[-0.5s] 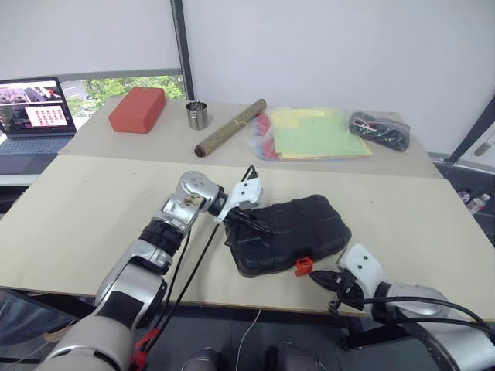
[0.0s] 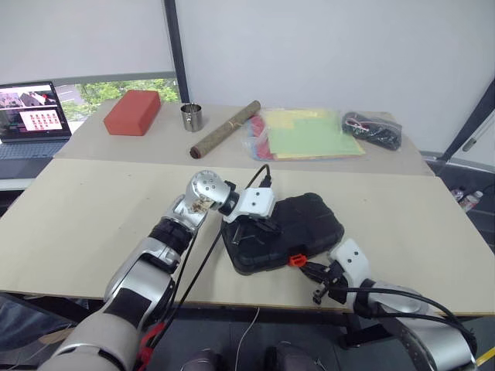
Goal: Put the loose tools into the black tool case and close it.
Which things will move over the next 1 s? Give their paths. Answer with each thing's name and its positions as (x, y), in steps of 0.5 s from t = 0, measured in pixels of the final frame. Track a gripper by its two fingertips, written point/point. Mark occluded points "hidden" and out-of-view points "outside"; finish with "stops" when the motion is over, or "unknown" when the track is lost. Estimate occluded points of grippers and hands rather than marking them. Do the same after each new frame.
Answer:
left gripper: (281, 228)/(279, 232) (256, 216)/(254, 228) (210, 206)/(207, 230)
right gripper: (301, 264)/(299, 267) (322, 256)/(315, 267) (367, 243)/(354, 270)

